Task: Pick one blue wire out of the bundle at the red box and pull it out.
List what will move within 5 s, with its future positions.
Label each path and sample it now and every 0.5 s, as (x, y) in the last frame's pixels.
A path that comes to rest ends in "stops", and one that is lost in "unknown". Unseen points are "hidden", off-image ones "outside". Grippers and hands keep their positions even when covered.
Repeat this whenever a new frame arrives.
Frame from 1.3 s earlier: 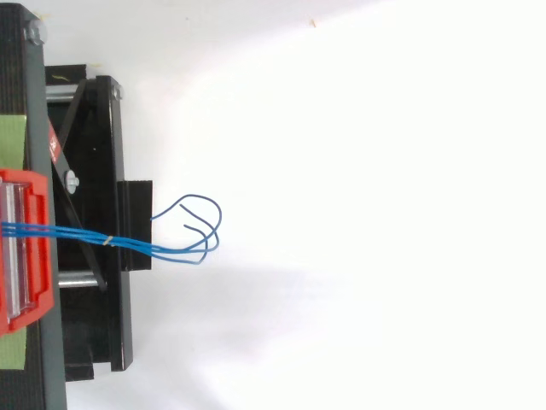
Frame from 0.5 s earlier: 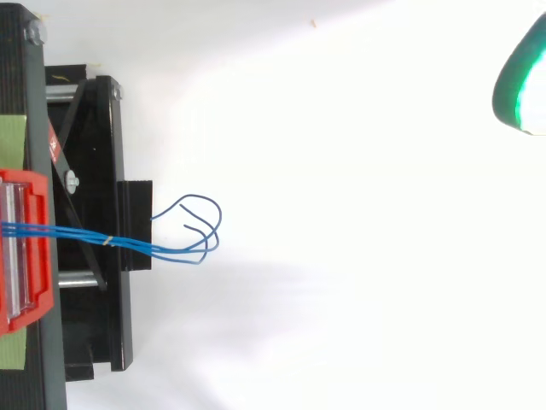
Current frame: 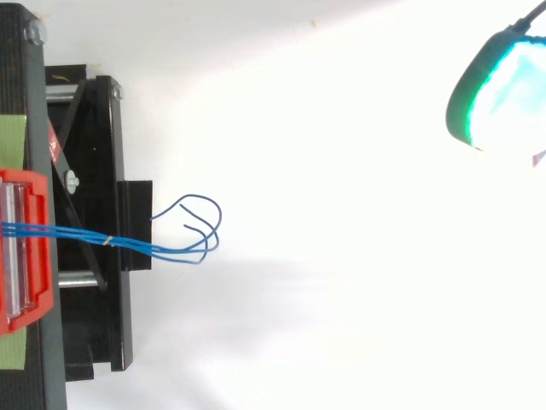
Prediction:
blue wire bundle: (124, 236) (124, 236) (124, 236) (124, 236) (124, 236) (124, 236) (124, 236) (124, 240) (123, 239) (129, 241) (138, 244)
robot's hand: outside outside (420, 145) (354, 165) (284, 170) (203, 191) (184, 242) (183, 272) (171, 279) (167, 281) (153, 280)

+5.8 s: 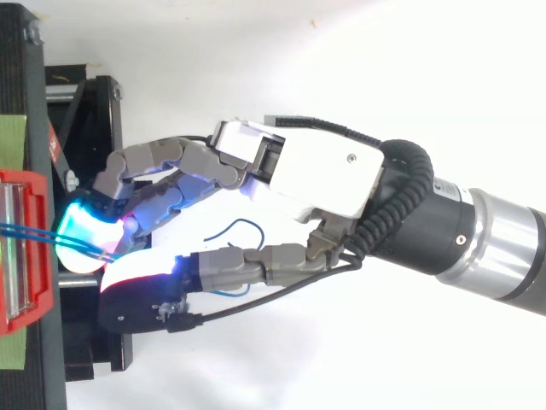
blue wire bundle: (142, 253) (139, 246) (136, 238) (141, 234) (146, 230) (152, 225) (160, 217) (157, 215) stops
robot's hand: (145, 276) (133, 271) (148, 270) (169, 271) (200, 258) (191, 251) (195, 246) (196, 246) (198, 243) (198, 239) (196, 237)

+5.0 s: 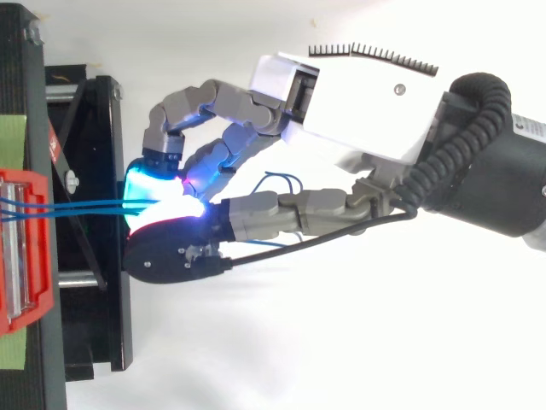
blue wire bundle: (159, 211) (159, 210) (159, 210) (159, 211) (158, 213) (160, 220) (160, 222) (159, 228) (160, 222) stops

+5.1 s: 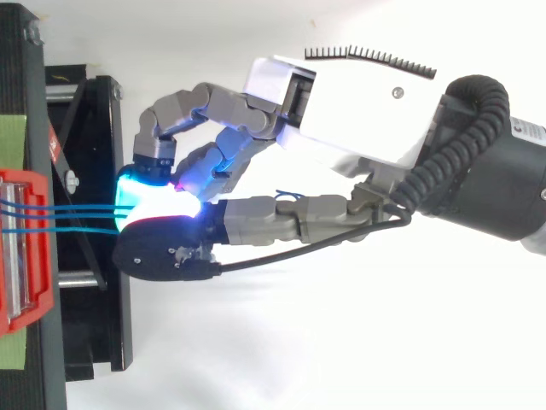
robot's hand: (188, 241) (189, 243) (186, 233) (188, 248) (186, 243) (189, 243) (186, 247) (190, 247) (189, 249) (199, 254) (192, 257)

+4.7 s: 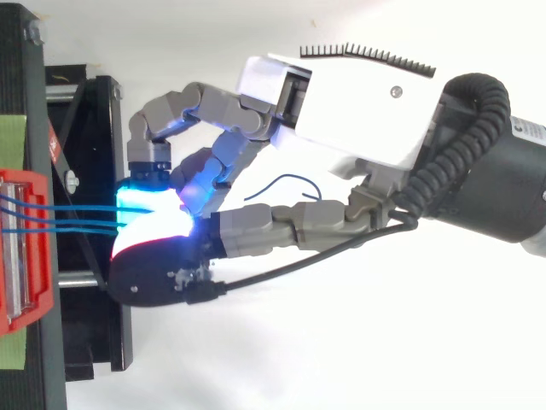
blue wire bundle: (164, 224) (164, 228) (164, 230) (162, 233) (163, 233) (162, 230) (160, 231) (160, 234) (160, 231) (167, 240) (166, 236)
robot's hand: (193, 253) (186, 257) (190, 255) (189, 256) (182, 253) (185, 253) (189, 255) (183, 255) (179, 256) (180, 261) (169, 258)

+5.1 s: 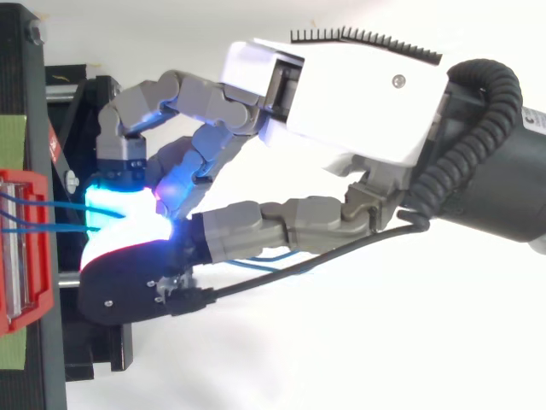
blue wire bundle: (165, 234) (161, 224) (156, 225) (160, 230) (160, 231) (160, 229) (160, 225) (160, 231) (164, 224) (162, 220) (159, 218)
robot's hand: (170, 256) (174, 251) (192, 250) (190, 248) (193, 247) (188, 246) (190, 245) (194, 247) (185, 241) (187, 238) (187, 237)

